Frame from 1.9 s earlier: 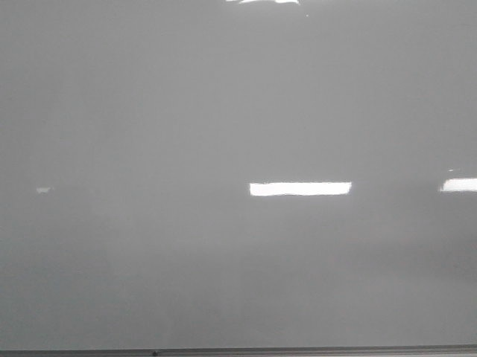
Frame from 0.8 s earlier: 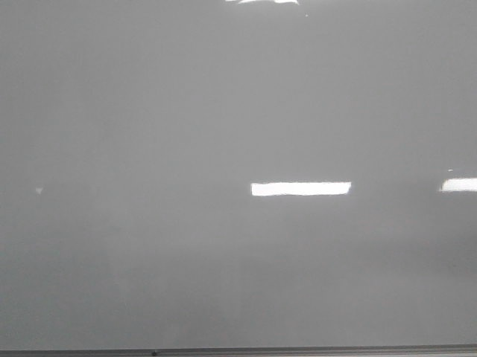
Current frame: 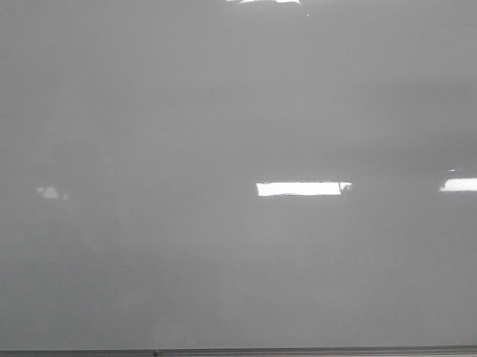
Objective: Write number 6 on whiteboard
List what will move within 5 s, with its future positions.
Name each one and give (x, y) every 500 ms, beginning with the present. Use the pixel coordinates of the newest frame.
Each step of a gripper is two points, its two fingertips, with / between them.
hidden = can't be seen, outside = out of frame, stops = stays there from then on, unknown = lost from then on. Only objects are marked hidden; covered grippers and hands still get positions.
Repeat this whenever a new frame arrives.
white marker with black taped end: hidden hidden hidden hidden hidden hidden (54, 82) (135, 77) (181, 75) (185, 77) (288, 85)
left gripper: outside outside outside outside outside outside (31, 126)/(43, 109) (96, 128)/(111, 110) (133, 129)/(150, 111) (136, 130)/(154, 112) (144, 147)/(150, 85)
right gripper: outside outside outside outside outside outside outside (365, 88)/(373, 16) (319, 86)/(321, 28) (250, 84)/(246, 45) (327, 91)/(316, 59)

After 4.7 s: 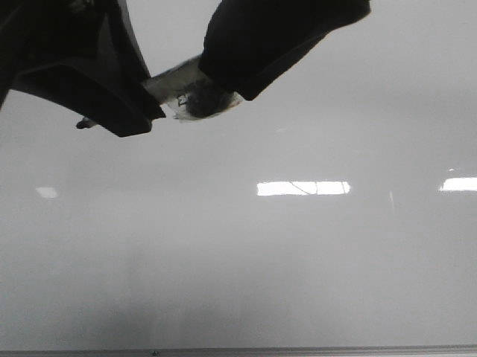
white marker with black taped end: (186, 77) (358, 90) (370, 56) (303, 25) (239, 28) (203, 80) (228, 125) (187, 134) (161, 139) (157, 140) (147, 141)
left gripper: (138, 130)/(156, 113) (147, 159)/(146, 65) (97, 51)/(116, 19) outside outside outside outside outside outside (113, 191)/(112, 132) (110, 177)/(115, 140)
right gripper: (222, 83)/(215, 52) (400, 96)/(387, 64) (408, 67)/(399, 34) (335, 38)/(324, 17) (258, 42)/(249, 19) (222, 95)/(205, 66) (252, 139)/(237, 110) (225, 145)/(210, 111) (206, 149)/(190, 112) (200, 151)/(182, 112) (192, 158)/(177, 104)

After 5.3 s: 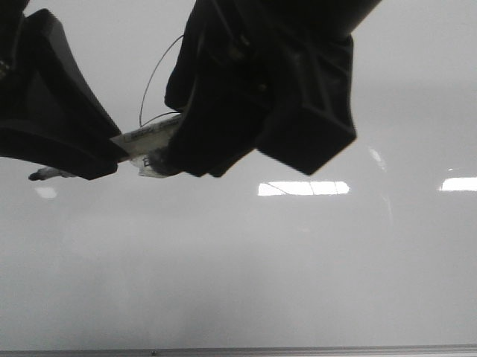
white marker with black taped end: (140, 142) (55, 92) hidden hidden hidden hidden hidden hidden hidden hidden hidden
right gripper: (186, 162)/(174, 99) (339, 111)/(345, 46) outside outside outside outside outside outside outside outside outside

